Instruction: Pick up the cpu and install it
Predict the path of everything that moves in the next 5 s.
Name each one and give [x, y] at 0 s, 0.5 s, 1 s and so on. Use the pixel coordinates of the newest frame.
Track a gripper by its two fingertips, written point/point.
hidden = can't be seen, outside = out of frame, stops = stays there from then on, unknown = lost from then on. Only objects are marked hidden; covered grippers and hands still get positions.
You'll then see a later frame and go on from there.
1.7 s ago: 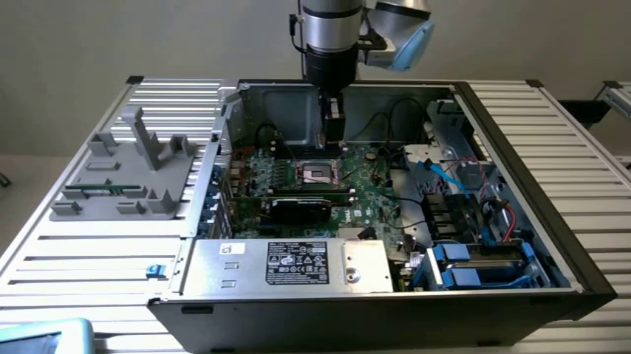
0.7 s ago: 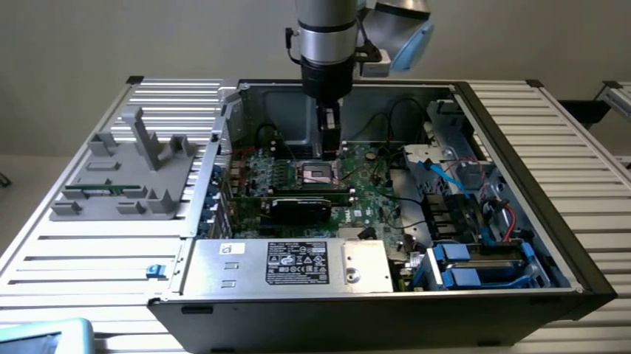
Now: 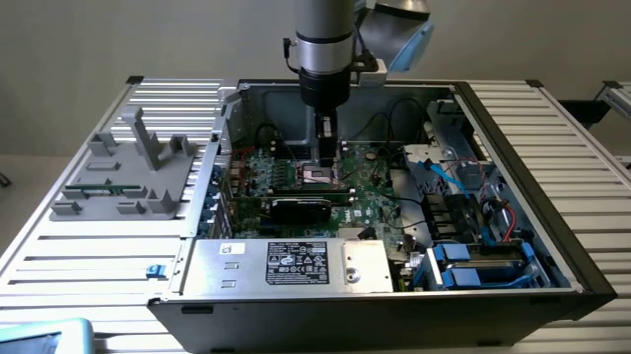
silver square CPU: [326, 160] [325, 164] [324, 166] [322, 167] [321, 168] stops
gripper: [327, 164]/[325, 147] [325, 169]/[324, 152] [325, 171]/[323, 153] [324, 172]/[322, 154] [321, 173]/[320, 155] [320, 174]/[319, 156] [320, 175]/[319, 157] stops

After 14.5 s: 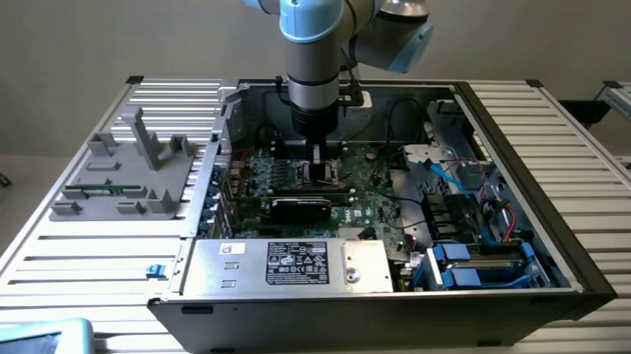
gripper: [317, 182]/[316, 165] [317, 182]/[316, 165] [317, 182]/[316, 165] [317, 183]/[316, 164] [317, 184]/[316, 163] [318, 178]/[317, 157] [318, 170]/[317, 148] [319, 161]/[318, 139] [320, 152]/[318, 131] stops

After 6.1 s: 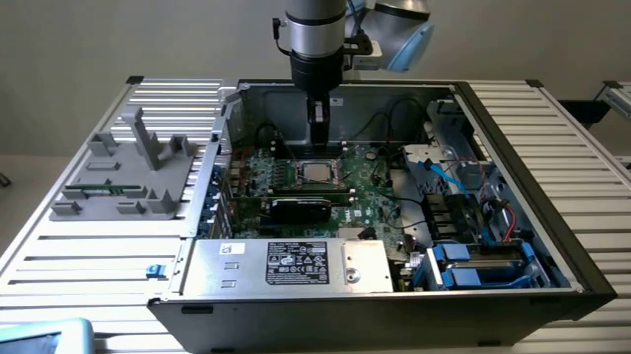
gripper: [320, 151]/[318, 129] [319, 148]/[318, 133] [319, 144]/[319, 137] [319, 140]/[319, 140] [327, 140]/[327, 140] [340, 140]/[339, 140] [352, 141]/[352, 140] [364, 142]/[364, 141] [371, 145]/[371, 145] [371, 149]/[371, 148] [370, 152]/[370, 151]

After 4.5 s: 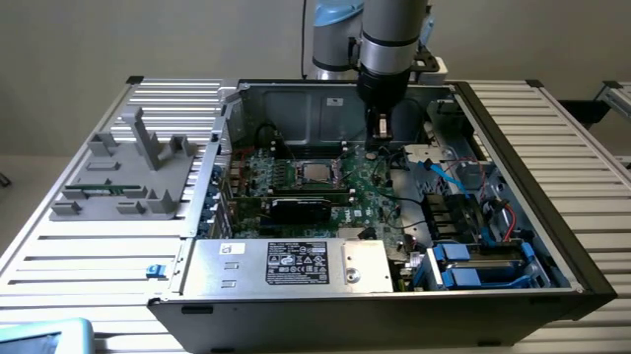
metal CPU socket retention plate: [346, 164] [345, 163] [345, 163] [343, 162] [338, 161] [331, 163] [321, 170] stops
gripper: [371, 149]/[371, 148] [370, 152]/[370, 151] [363, 153]/[363, 152] [357, 153]/[357, 152] [350, 153]/[350, 152] [341, 154]/[341, 153] [336, 155]/[336, 154] [326, 156]/[326, 155] [316, 158]/[316, 157] [309, 161]/[309, 160] [305, 165]/[305, 164]

